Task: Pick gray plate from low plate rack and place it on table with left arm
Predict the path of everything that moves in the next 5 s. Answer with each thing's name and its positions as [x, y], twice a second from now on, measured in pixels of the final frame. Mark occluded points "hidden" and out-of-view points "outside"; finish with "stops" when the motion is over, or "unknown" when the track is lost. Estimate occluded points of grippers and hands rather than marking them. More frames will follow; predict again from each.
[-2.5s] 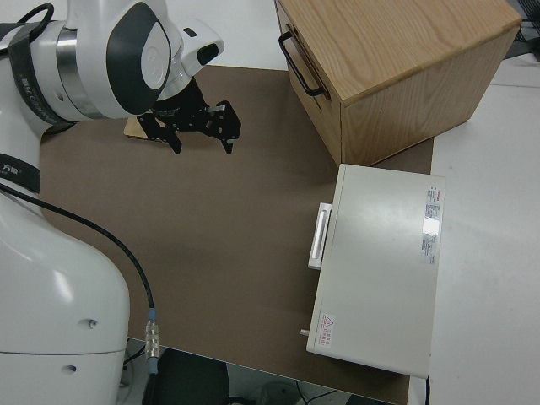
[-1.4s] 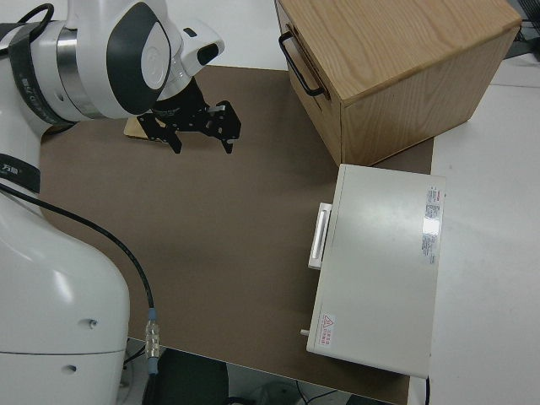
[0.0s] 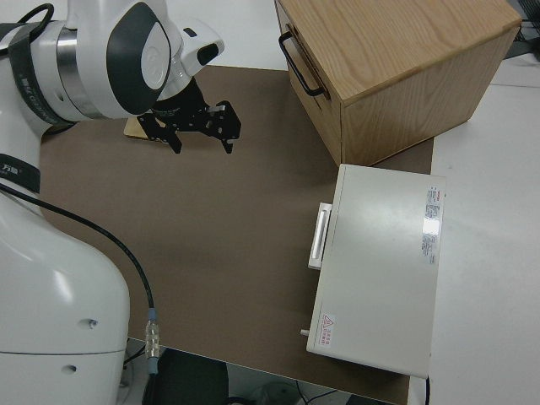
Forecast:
gray plate: hidden hidden hidden hidden [16, 187] [24, 189] [31, 191] [37, 193] [42, 195] [48, 197] [48, 197]

